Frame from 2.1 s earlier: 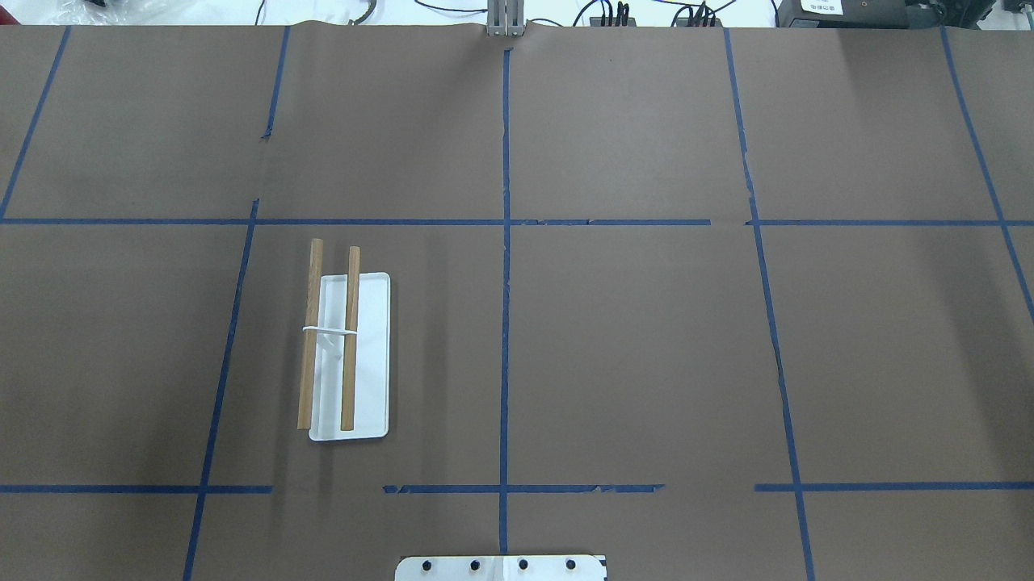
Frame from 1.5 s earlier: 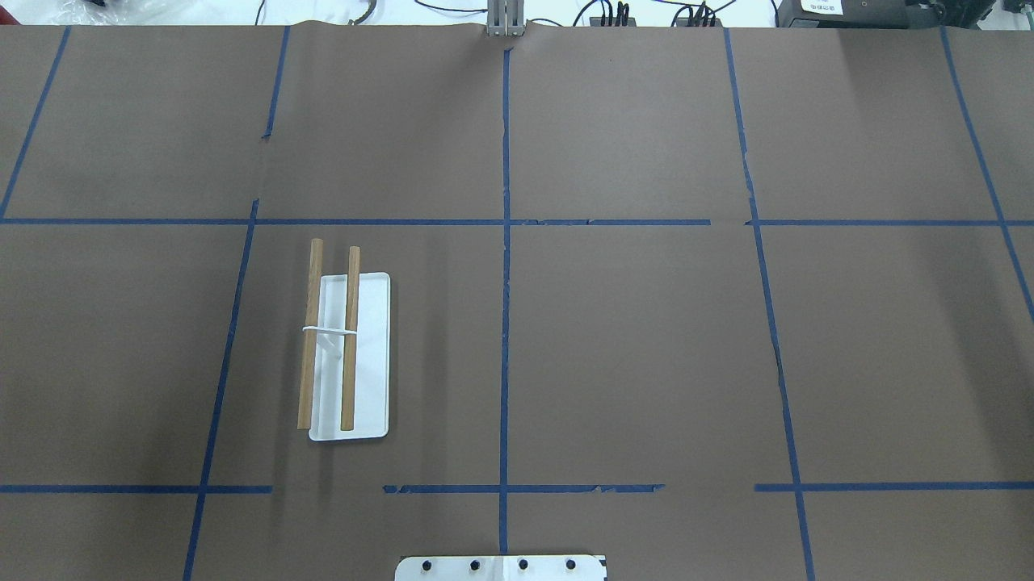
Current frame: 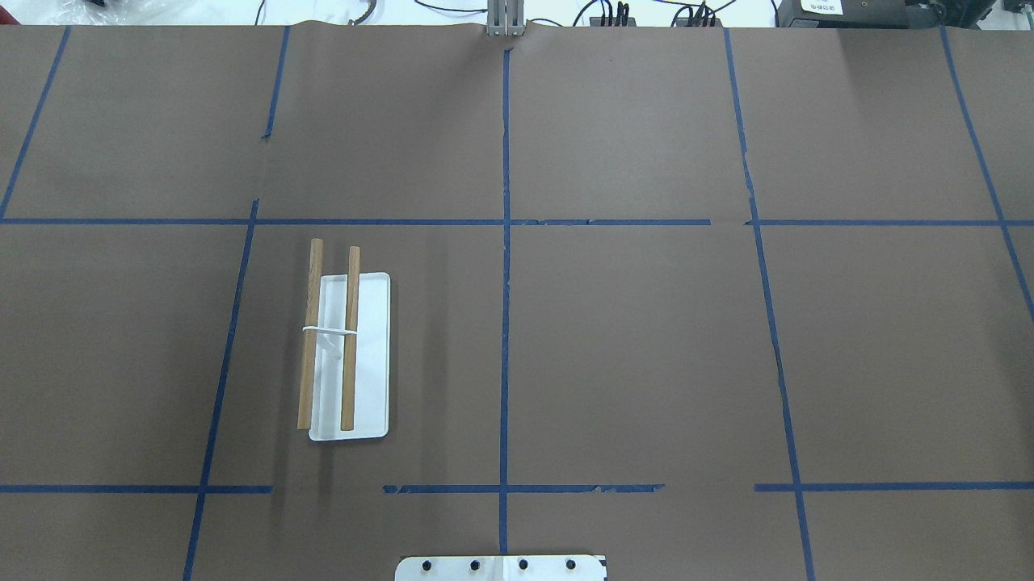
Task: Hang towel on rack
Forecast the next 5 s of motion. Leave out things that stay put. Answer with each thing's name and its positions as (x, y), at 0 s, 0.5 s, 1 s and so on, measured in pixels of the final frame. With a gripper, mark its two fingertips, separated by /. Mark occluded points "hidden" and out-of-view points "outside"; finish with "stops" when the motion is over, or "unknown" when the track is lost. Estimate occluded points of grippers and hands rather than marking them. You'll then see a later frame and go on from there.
purple towel: hidden hidden hidden hidden hidden hidden hidden hidden hidden (973, 250) (867, 174)
robot's left gripper: outside outside outside outside outside outside outside outside outside outside outside/(5, 90)
robot's right gripper: outside outside outside outside outside outside outside outside outside outside (989, 89)/(989, 89)

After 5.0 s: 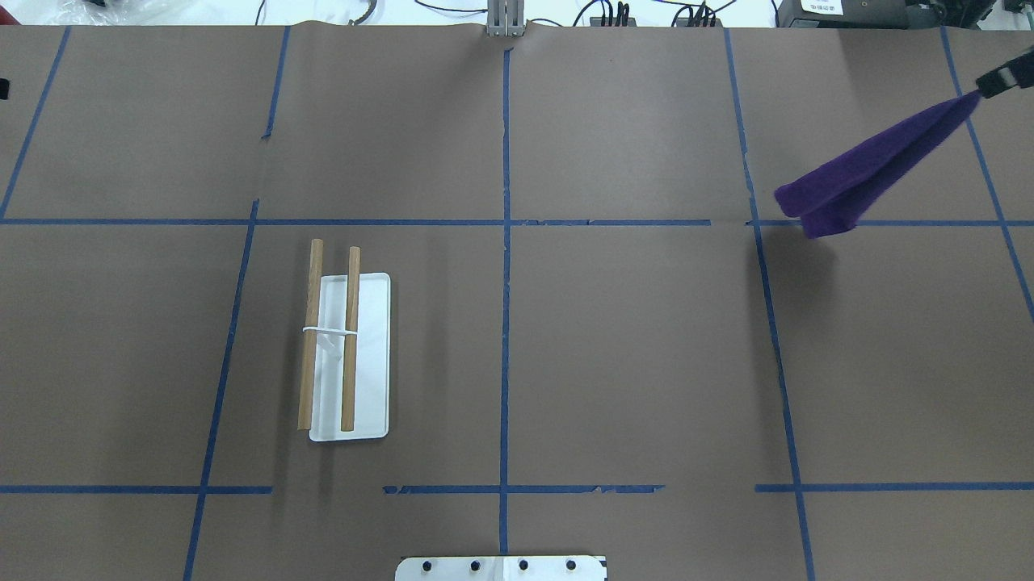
purple towel: (864, 173) (712, 223) (645, 251) (596, 237) (585, 253) (570, 239) (566, 241) (564, 251) (539, 282) (447, 301) (388, 292)
robot's left gripper: outside/(8, 90) (164, 79)/(217, 56) (340, 120)/(381, 79) (457, 168)/(493, 122) (504, 228)/(539, 188) (527, 243)/(555, 213) (535, 240)/(559, 216) (548, 228)/(549, 227) (516, 234)/(517, 233) (417, 219)/(418, 219) (305, 259)/(306, 259)
robot's right gripper: (985, 88)/(985, 88) (795, 115)/(795, 115) (684, 139)/(684, 139) (629, 140)/(629, 140) (595, 141)/(595, 141) (592, 138)/(592, 138) (588, 137)/(588, 137) (587, 140)/(587, 140) (583, 165)/(608, 161) (639, 188)/(708, 175) (772, 201)/(835, 170)

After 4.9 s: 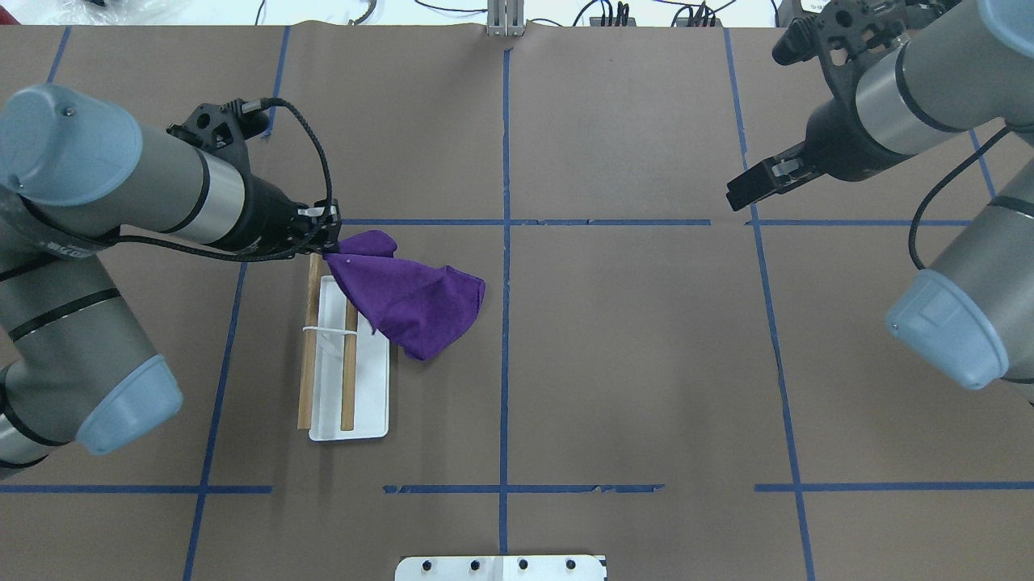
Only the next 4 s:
purple towel: (407, 294) (342, 286) (334, 283) (347, 286) stops
robot's left gripper: (333, 249)/(334, 248) (242, 269)/(243, 269) (215, 266)/(232, 268) (122, 219)/(181, 236) outside outside outside stops
robot's right gripper: (736, 200)/(800, 173) (876, 203)/(935, 167) (918, 209)/(976, 174) outside outside outside stops

